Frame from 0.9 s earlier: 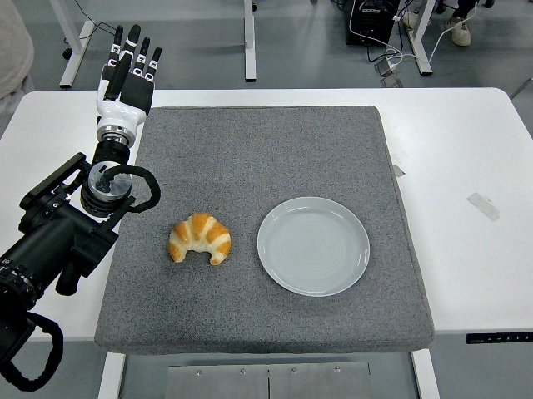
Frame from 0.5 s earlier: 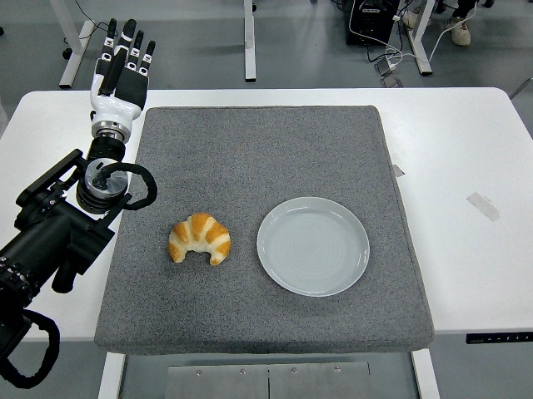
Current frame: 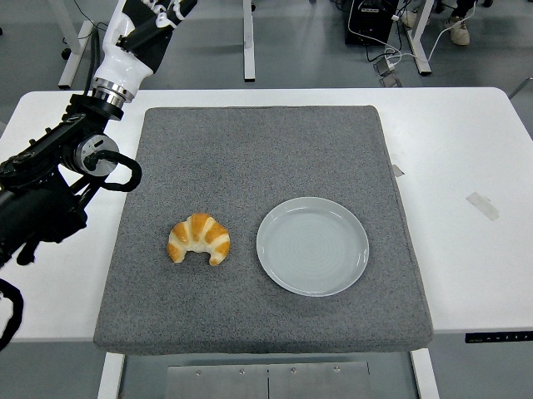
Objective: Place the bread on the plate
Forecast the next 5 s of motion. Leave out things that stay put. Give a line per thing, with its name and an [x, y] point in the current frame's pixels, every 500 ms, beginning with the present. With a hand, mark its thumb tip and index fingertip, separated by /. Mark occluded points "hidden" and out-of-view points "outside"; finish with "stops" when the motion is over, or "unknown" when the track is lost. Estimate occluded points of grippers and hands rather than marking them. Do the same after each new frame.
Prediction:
golden croissant: [199, 238] [199, 238] [199, 238] [199, 238] [199, 238] [199, 238] [198, 238] [201, 222] [211, 203] [236, 147] [298, 139]
black and white robot hand: [195, 1]/[163, 0] [219, 70]/[225, 25] [188, 196]/[240, 136] [183, 228]/[246, 183] [184, 255]/[249, 218] [189, 255]/[248, 228] [196, 252]/[233, 240] [202, 235]/[233, 226] [211, 216]/[244, 205] [237, 162]/[272, 151] [298, 155]/[336, 148]

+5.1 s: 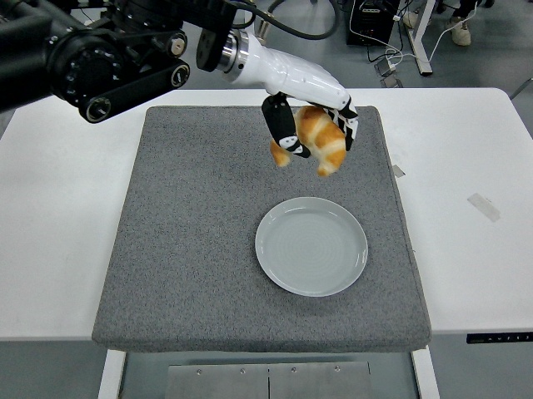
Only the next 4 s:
golden croissant: [309, 140] [320, 172] [302, 191] [308, 204] [302, 222] [298, 231] stops
black and white robot hand: [309, 155]/[348, 149] [320, 186]/[356, 184] [302, 203]/[335, 199] [310, 216]/[342, 210] [304, 235]/[336, 229] [299, 244]/[330, 238] [297, 245]/[329, 239] [299, 246]/[363, 211] [362, 157]/[396, 76]

